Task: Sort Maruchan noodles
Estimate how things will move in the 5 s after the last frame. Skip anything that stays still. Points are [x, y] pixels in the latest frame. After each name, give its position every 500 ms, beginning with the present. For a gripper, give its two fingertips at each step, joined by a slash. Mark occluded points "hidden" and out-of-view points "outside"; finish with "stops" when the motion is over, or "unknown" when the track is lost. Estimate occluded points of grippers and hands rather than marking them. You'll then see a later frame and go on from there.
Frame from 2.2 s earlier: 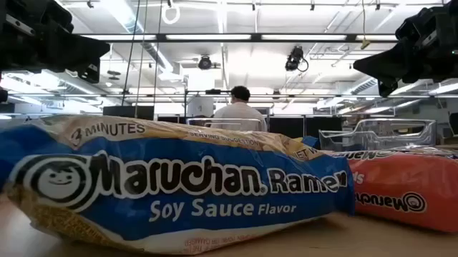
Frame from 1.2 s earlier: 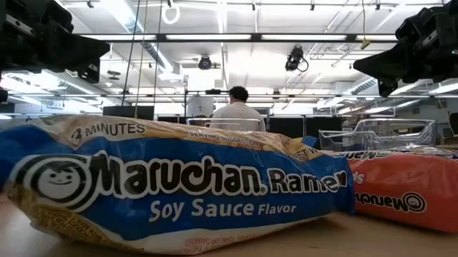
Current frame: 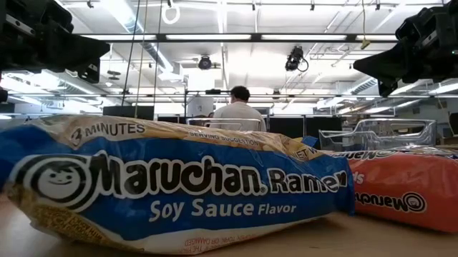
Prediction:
robot's left gripper: [109, 49]/[107, 48] [109, 49]/[107, 48] [109, 49]/[107, 48] [109, 49]/[107, 48] [109, 49]/[107, 48] [109, 49]/[107, 48] [109, 49]/[107, 48] [109, 49]/[107, 48] [109, 49]/[107, 48] [109, 41]/[107, 38] [91, 6]/[88, 3]
robot's right gripper: [353, 66]/[353, 67] [355, 48]/[354, 49] [344, 50]/[343, 51] [313, 28]/[313, 29] [358, 124]/[345, 120] [350, 160]/[332, 144] [353, 160]/[333, 144] [349, 164]/[329, 148] [320, 160]/[303, 145] [319, 174]/[298, 157] [304, 175]/[296, 168]

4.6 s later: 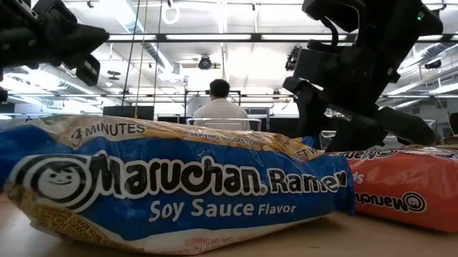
red Maruchan ramen packet: hidden hidden hidden [231, 82] [207, 82] [220, 94] [222, 104] [215, 126] [221, 145] hidden hidden
blue ramen packet: [285, 161] [285, 161] [285, 161] [285, 161] [285, 161] [285, 161] [285, 161] [289, 161] [302, 162] stops
robot's left gripper: [108, 37]/[106, 34] outside outside outside [183, 70]/[185, 51] [205, 114]/[215, 104] [167, 103]/[170, 96] [123, 131]/[128, 124] [141, 112]/[150, 101] [139, 114]/[147, 104] [184, 91]/[187, 93]
robot's right gripper: [315, 173]/[294, 156] [298, 169]/[294, 165] [248, 63]/[248, 63] [221, 36]/[221, 36] [200, 32]/[201, 32] [212, 50]/[212, 50] [212, 57]/[212, 57] [193, 85]/[193, 85] [191, 109]/[193, 110] [210, 95]/[215, 89] [283, 133]/[272, 117]

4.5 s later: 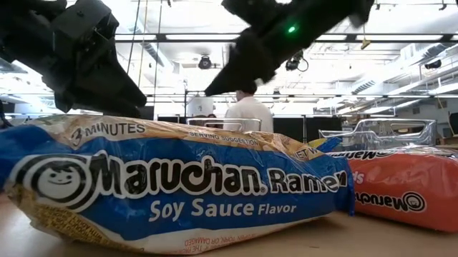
red Maruchan ramen packet: hidden hidden hidden hidden hidden [230, 100] [257, 39] [276, 1] [250, 5] [220, 7] [220, 8]
robot's left gripper: [139, 114]/[147, 104] [184, 91]/[187, 93] [231, 121]/[231, 134] [225, 147]/[223, 162] [227, 154]/[226, 154] [234, 60]/[234, 60] outside outside outside [209, 1]/outside outside
robot's right gripper: [210, 95]/[215, 89] [283, 133]/[272, 117] [305, 84]/[300, 75] [311, 79]/[306, 72] [320, 67]/[312, 61] [333, 55]/[322, 50] [279, 10]/[284, 1] outside outside [215, 9]/outside [211, 17]/[222, 2]

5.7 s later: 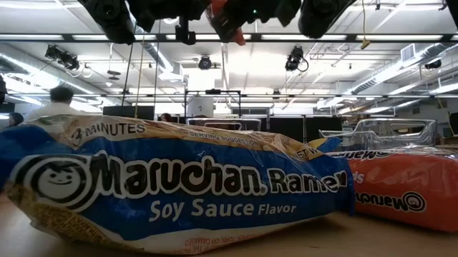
red Maruchan ramen packet: [225, 13] [232, 46] [218, 106] [218, 129] [218, 136] stops
robot's left gripper: outside outside [188, 31]/[192, 19] [180, 18]/[182, 6] [177, 23]/[180, 11] [177, 24]/[180, 13] [177, 25]/[180, 13] [177, 25]/[180, 13] [177, 25]/[180, 13] [177, 25]/[180, 13] [171, 23]/[170, 11]
robot's right gripper: [223, 13]/[226, 10] [236, 38]/[238, 37] [223, 90]/[224, 91] [218, 113]/[219, 114] [224, 122]/[224, 123] [228, 121]/[228, 123] [231, 124]/[231, 125] [232, 116]/[232, 117] [235, 123]/[235, 124] [236, 108]/[235, 110] [232, 57]/[228, 61]

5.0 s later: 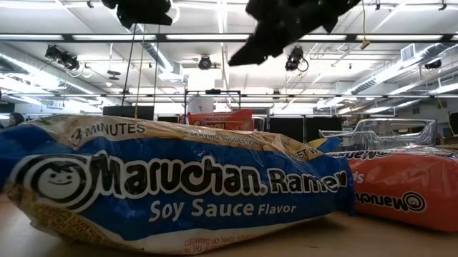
red Maruchan ramen packet: [406, 187] [406, 187] [406, 187] [409, 187] [411, 186] [395, 175] [400, 178] [411, 184] stops
blue Maruchan soy sauce ramen packet: [170, 183] [170, 183] [170, 183] [170, 183] [170, 183] [156, 183] [162, 187] stops
blue ramen packet: [305, 161] [305, 161] [305, 161] [314, 162] [322, 163] [328, 160] [334, 163] [353, 164] [359, 164] [361, 164] hidden
robot's left gripper: [171, 23]/[170, 11] [138, 94]/[141, 95] [122, 151]/[119, 163] [180, 122]/[163, 113] [169, 125]/[166, 129] [174, 168]/[178, 177] [200, 164]/[208, 167] [199, 163]/[207, 168] [198, 164]/[206, 168] [198, 163]/[206, 168] [205, 121]/[212, 119]
robot's right gripper: [232, 57]/[228, 61] [224, 60]/[219, 63] [237, 78]/[232, 82] [241, 73]/[237, 76] [264, 135]/[247, 122] [257, 160]/[239, 140] [286, 168]/[267, 151] [313, 143]/[290, 132] [301, 172]/[286, 151] [311, 178]/[294, 156] [292, 166]/[289, 162]

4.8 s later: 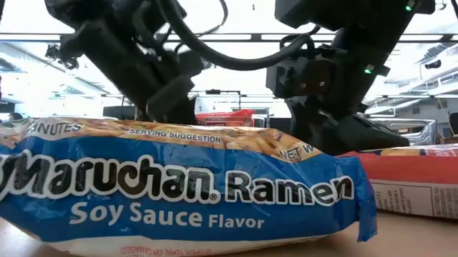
red Maruchan ramen packet: hidden [296, 139] [235, 60] [237, 90] [237, 117] [232, 127] [231, 124] [229, 124] [228, 128] [228, 131] [227, 135]
robot's left gripper: [202, 145]/[210, 147] [200, 83]/[203, 76] [154, 45]/[146, 33] [156, 46]/[148, 36] [174, 60]/[180, 58] [189, 91]/[191, 93] [208, 107]/[209, 112] [218, 117]/[217, 122] [215, 119]/[216, 119] [216, 118]/[217, 116] [213, 97]/[214, 93]
robot's right gripper: [301, 174]/[290, 158] [288, 122]/[288, 122] [238, 42]/[238, 42] [236, 95]/[236, 95] [235, 104]/[235, 104] [228, 107]/[228, 107] [230, 106]/[230, 107] [226, 105]/[226, 105] [228, 98]/[228, 102] [235, 111]/[236, 113] [240, 120]/[241, 121]

